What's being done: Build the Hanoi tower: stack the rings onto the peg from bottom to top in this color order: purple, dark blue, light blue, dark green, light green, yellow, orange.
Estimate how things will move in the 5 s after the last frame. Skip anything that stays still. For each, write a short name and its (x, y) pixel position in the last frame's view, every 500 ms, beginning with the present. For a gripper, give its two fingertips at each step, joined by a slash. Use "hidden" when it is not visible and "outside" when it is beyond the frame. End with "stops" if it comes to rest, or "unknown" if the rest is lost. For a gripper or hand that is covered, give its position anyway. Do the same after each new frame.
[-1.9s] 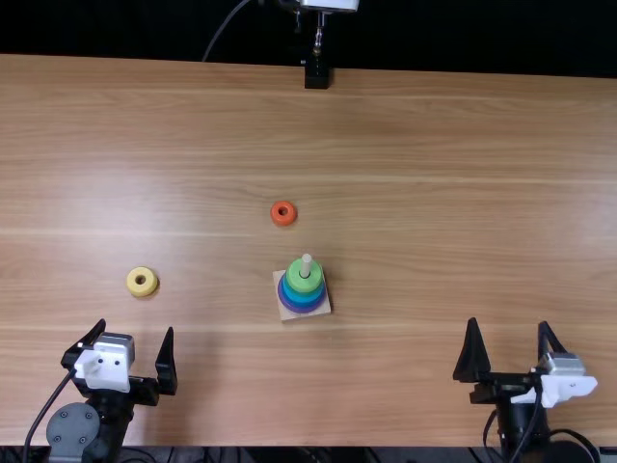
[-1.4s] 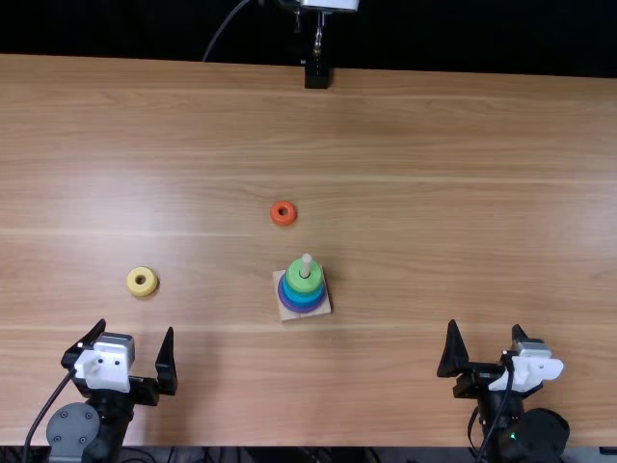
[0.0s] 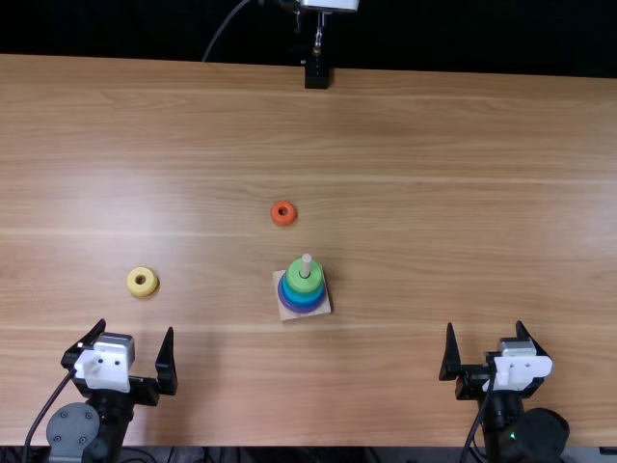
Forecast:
robot's left gripper: (109, 322)/(172, 330) (109, 322)/(172, 330) (86, 321)/(152, 321) (31, 319)/(107, 308) (82, 302)/(146, 296) (98, 267)/(156, 262) (107, 274)/(164, 270) (112, 280)/(168, 276) stops

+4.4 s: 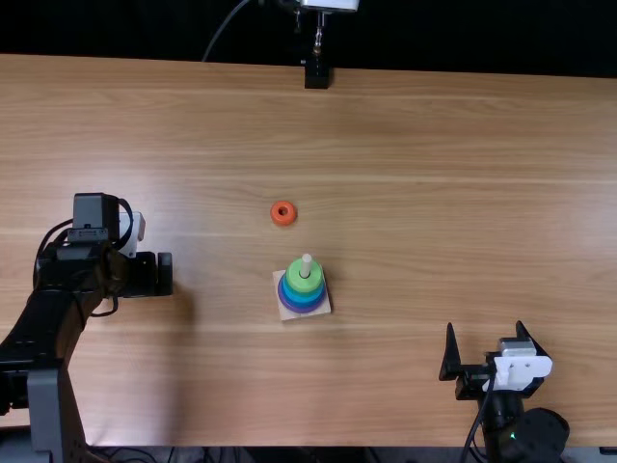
robot's left gripper: (112, 281)/(168, 277) (113, 281)/(166, 277) (119, 285)/(161, 282) (125, 287)/(155, 285) (127, 287)/(156, 285) (125, 277)/(157, 282) (174, 250)/(208, 260) (227, 247)/(262, 258) (266, 246)/(300, 259) (284, 254)/(316, 268) (286, 254)/(318, 268)

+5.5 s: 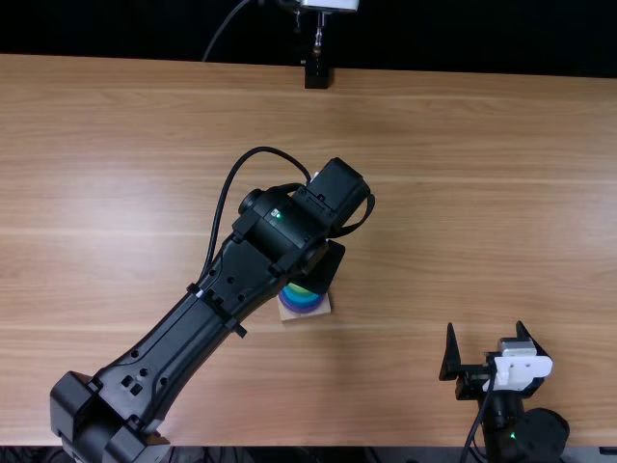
robot's left gripper: (285, 256)/(318, 270) (292, 268)/(342, 289) (263, 231)/(322, 247) (252, 192)/(308, 216) (242, 201)/(293, 223) (256, 194)/(306, 214) (257, 200)/(307, 219) (258, 206)/(307, 225) (270, 211)/(293, 220) (269, 205)/(293, 214) (254, 175)/(282, 185)

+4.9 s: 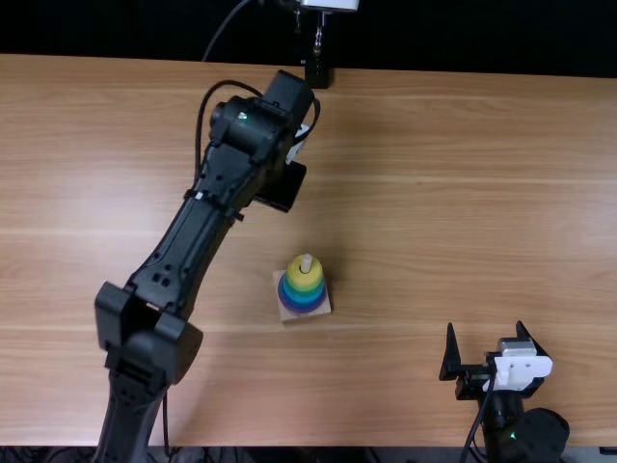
robot's left gripper: (256, 184)/(283, 194) (246, 191)/(275, 199) (271, 235)/(301, 245) (278, 246)/(309, 256) (291, 253)/(321, 264) (293, 253)/(323, 264) (289, 261)/(319, 271) (287, 264)/(317, 274) (290, 260)/(320, 270) (290, 258)/(320, 269) (242, 227)/(274, 232)

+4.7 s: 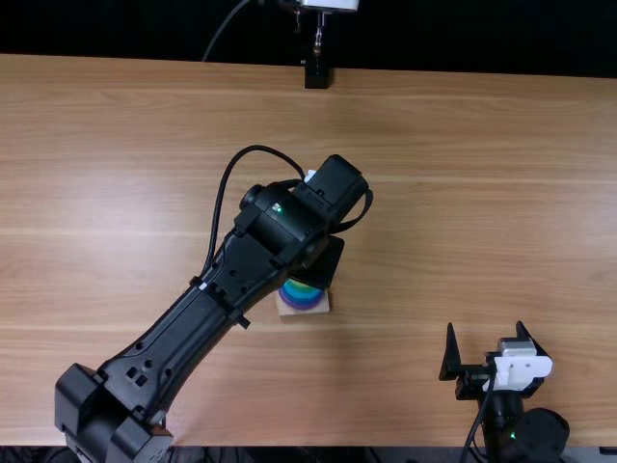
yellow ring: (304, 268) (296, 256) stops
wooden peg stand with rings: (302, 287) (295, 276) stops
robot's left gripper: (286, 255)/(316, 264) (227, 221)/(260, 225) (184, 261)/(215, 261) (156, 305)/(186, 303) (168, 307)/(196, 304) (177, 314)/(216, 310) (173, 295)/(223, 300) (172, 282)/(226, 291) (168, 282)/(222, 294) (161, 284)/(215, 293) (163, 285)/(208, 292)

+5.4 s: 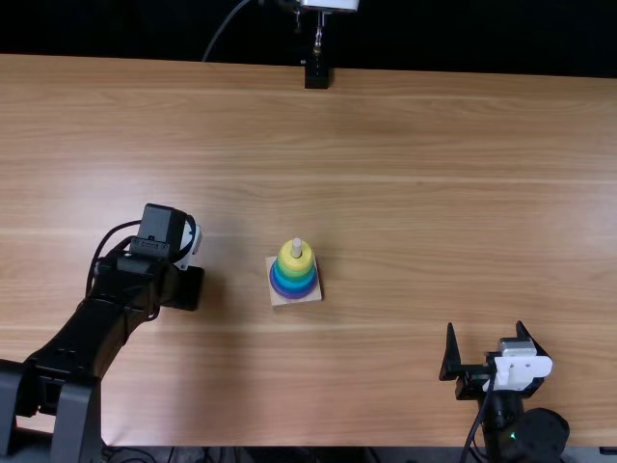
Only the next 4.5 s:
robot's left gripper: (166, 285)/(192, 289) (152, 277)/(180, 282) (173, 252)/(203, 260) (233, 226)/(264, 234) (273, 234)/(303, 244) (282, 232)/(312, 241) (282, 233)/(312, 241) (280, 238)/(310, 247) (279, 251)/(308, 260) (287, 264)/(333, 278)

